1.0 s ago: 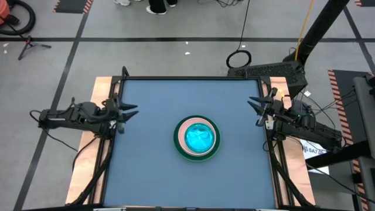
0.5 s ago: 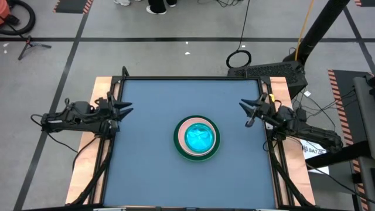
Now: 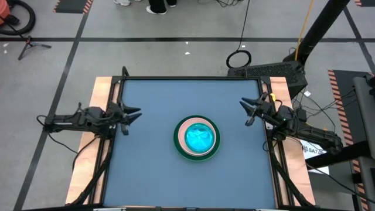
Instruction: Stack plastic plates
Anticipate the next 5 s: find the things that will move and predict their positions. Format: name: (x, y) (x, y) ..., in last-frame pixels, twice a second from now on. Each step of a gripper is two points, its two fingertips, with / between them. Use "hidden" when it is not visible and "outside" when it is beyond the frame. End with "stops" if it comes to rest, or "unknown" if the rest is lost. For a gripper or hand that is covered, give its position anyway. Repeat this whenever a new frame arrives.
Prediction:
robot's left gripper: (141, 109)/(141, 114) (147, 116)/(148, 120) (147, 113)/(148, 118) stops

